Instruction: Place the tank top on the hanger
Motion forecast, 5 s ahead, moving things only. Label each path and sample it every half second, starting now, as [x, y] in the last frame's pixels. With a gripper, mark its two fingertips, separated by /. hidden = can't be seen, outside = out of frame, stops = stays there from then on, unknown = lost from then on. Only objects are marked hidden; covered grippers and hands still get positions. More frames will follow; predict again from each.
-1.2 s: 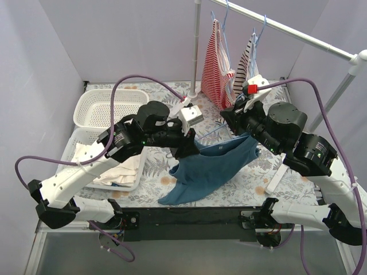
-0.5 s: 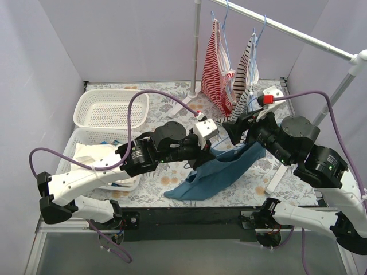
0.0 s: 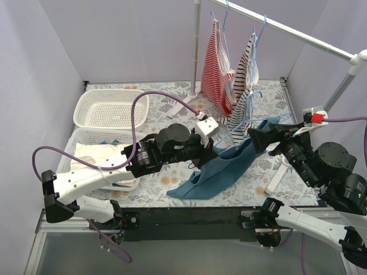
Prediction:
blue tank top: [226, 164] [230, 156] [249, 139] [259, 131] [268, 123] [279, 117] [283, 118] [288, 119] [290, 120] [287, 122] [282, 127]
light blue wire hanger: [245, 128] [253, 116] [268, 99] [277, 92] [284, 86] [293, 79] [302, 79] [310, 80] [312, 81] [310, 84] [306, 89]
robot's left gripper: [217, 153]/[218, 154] [229, 141]/[230, 143] [246, 125]/[248, 126] [257, 117]/[259, 118] [268, 116]/[270, 117] [275, 111]/[277, 112] [283, 112]/[285, 113] [289, 113]/[290, 114] [290, 114]/[292, 115] [289, 112]/[292, 114] [283, 107]/[298, 118]
robot's right gripper: [248, 128]/[268, 123] [217, 169]/[224, 151] [210, 194]/[211, 176] [205, 199]/[207, 183] [202, 204]/[204, 189] [197, 209]/[199, 194] [192, 208]/[196, 194] stops

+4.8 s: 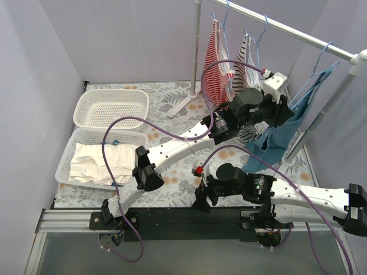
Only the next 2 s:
light blue wire hanger: [308, 87] [304, 91] [300, 93] stops
robot's left gripper: [290, 110]/[294, 113] [280, 105]/[298, 118] [252, 92]/[273, 110] [181, 137]/[202, 142] [167, 159]/[188, 159]
robot's right gripper: [191, 207]/[195, 193] [190, 207]/[194, 193] [190, 198]/[197, 185] [196, 176]/[208, 166] [200, 171]/[214, 163]

